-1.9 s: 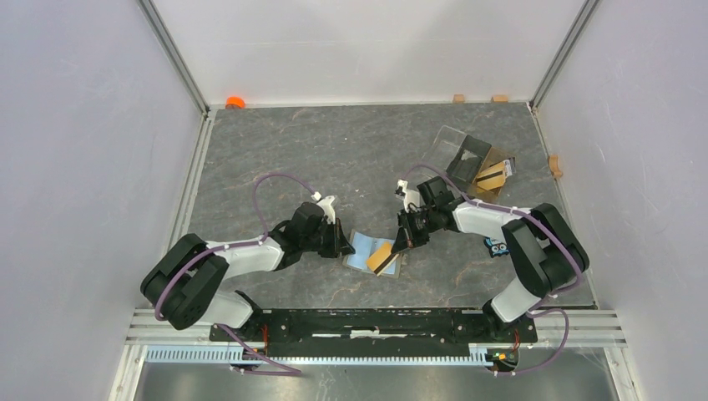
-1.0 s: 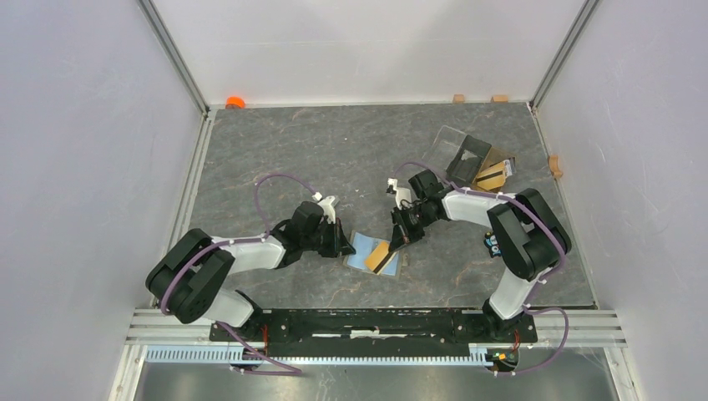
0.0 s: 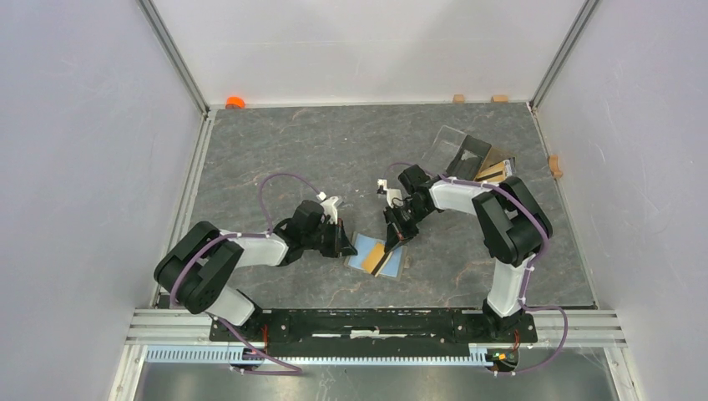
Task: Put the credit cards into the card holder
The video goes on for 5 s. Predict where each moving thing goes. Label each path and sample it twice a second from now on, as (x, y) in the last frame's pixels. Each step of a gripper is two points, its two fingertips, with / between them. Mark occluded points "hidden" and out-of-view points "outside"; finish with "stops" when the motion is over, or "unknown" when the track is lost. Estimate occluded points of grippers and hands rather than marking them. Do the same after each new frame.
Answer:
gold card with black stripe: (377, 259) (376, 259) (374, 258) (373, 255) (374, 254) (374, 254) (374, 254) (374, 254) (371, 253) (368, 251) (365, 250)
robot's right gripper: (387, 251)/(387, 251) (385, 251)/(385, 251) (383, 250)/(383, 250) (380, 244)/(383, 244) (380, 231)/(393, 228) (381, 232)/(395, 229) (381, 253)/(391, 253) (380, 252)/(389, 252) (374, 248)/(382, 248) (367, 249)/(375, 250) (368, 250)/(378, 250)

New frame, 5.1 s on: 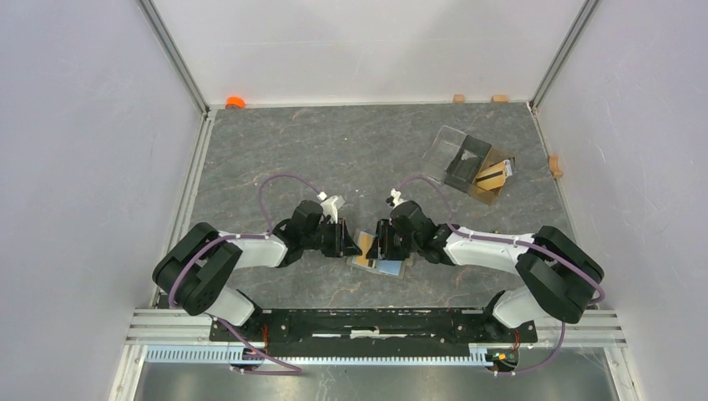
robot's right gripper: (368, 256)/(377, 256) (367, 258)/(375, 258) (366, 259)/(373, 259) (371, 254)/(378, 254) (390, 253)/(398, 253) (394, 257)/(401, 258) (392, 254)/(396, 254) (385, 250)/(385, 250) (378, 250)/(378, 250) (373, 251)/(373, 251) (370, 253)/(370, 253)

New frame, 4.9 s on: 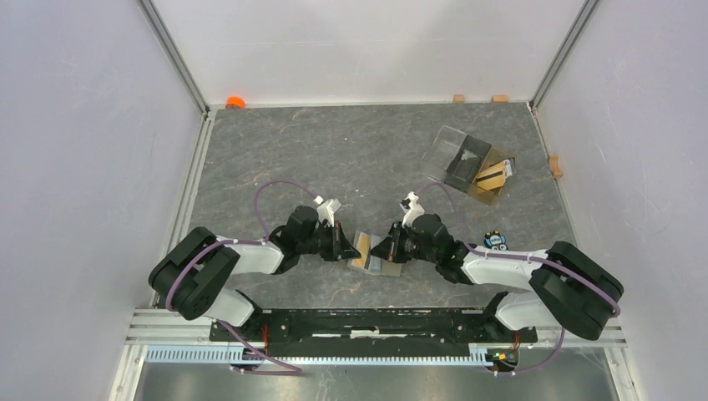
robot's right gripper: (370, 252)/(370, 252) (368, 252)/(369, 252) (373, 251)/(377, 250) (387, 248)/(391, 248) (391, 251)/(395, 251) (381, 249)/(402, 247) (386, 243)/(401, 242) (385, 249)/(394, 249) (388, 252)/(397, 253) (389, 253)/(399, 254) (384, 251)/(393, 251)

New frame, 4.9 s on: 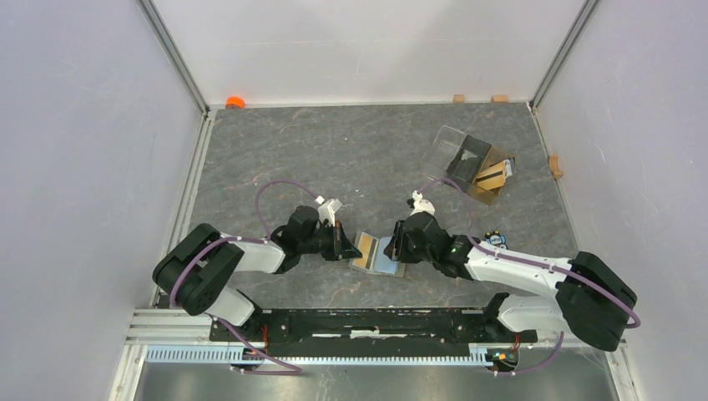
robot's left gripper: (361, 254)/(361, 254) (360, 254)/(360, 254) (348, 248)/(355, 248) (340, 246)/(353, 246) (339, 245)/(352, 246) (345, 239)/(357, 241) (364, 251)/(374, 254) (367, 256)/(375, 258) stops
robot's right gripper: (385, 251)/(394, 251) (379, 251)/(387, 251) (361, 245)/(370, 244) (358, 243)/(371, 241) (364, 239)/(378, 237) (425, 185)/(454, 186) (495, 176)/(524, 186) (496, 175)/(524, 182) (498, 175)/(524, 180) (507, 172)/(528, 177) (497, 173)/(524, 178)

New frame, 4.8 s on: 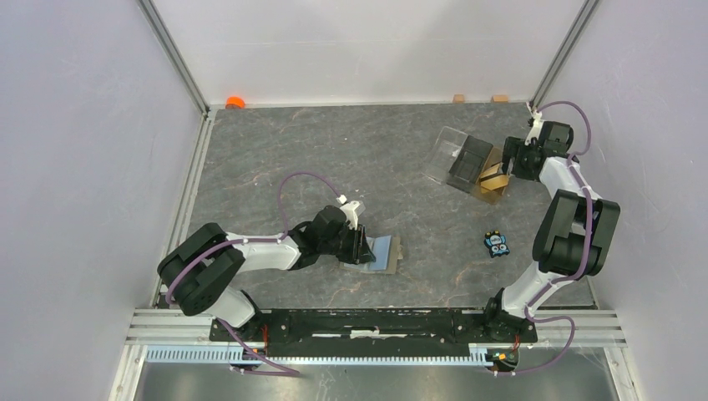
gold card with black stripe: (494, 175) (496, 174) (499, 173) (500, 169) (502, 160) (503, 150) (437, 176) (376, 224) (369, 244) (369, 246) (372, 249)
robot's left gripper: (370, 257)/(375, 258) (370, 257)/(375, 258) (370, 257)/(375, 258) (370, 257)/(375, 258) (370, 257)/(375, 258) (368, 254)/(378, 257) (356, 233)/(375, 244) (348, 234)/(367, 248) (361, 254)/(361, 254) (361, 251)/(361, 251) (363, 245)/(363, 245)
robot's right gripper: (500, 171)/(527, 176) (496, 180)/(522, 185) (505, 177)/(531, 182) (511, 176)/(525, 179) (520, 174)/(523, 174) (526, 155)/(526, 155) (430, 154)/(430, 154) (372, 227)/(372, 227) (370, 238)/(370, 234) (371, 240)/(378, 229) (368, 235)/(368, 235)

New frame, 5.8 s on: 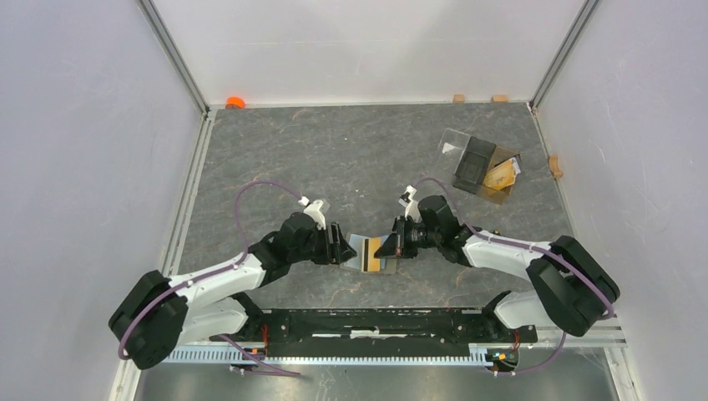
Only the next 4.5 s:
gold card with black stripe: (376, 254) (380, 261) (385, 262) (389, 261) (390, 261) (390, 260) (389, 256) (388, 252) (385, 250) (381, 249)
robot's left gripper: (340, 252)/(355, 252) (344, 252)/(356, 253) (348, 249)/(357, 250) (350, 248)/(357, 249) (351, 247)/(360, 248) (356, 244)/(362, 246) stops
robot's right gripper: (375, 255)/(375, 255) (380, 263)/(380, 263) (385, 263)/(385, 263) (390, 261)/(390, 261) (391, 261)/(391, 261) (393, 262)/(393, 262) (393, 259)/(393, 259) (394, 252)/(394, 252) (389, 252)/(389, 252) (384, 250)/(384, 250)

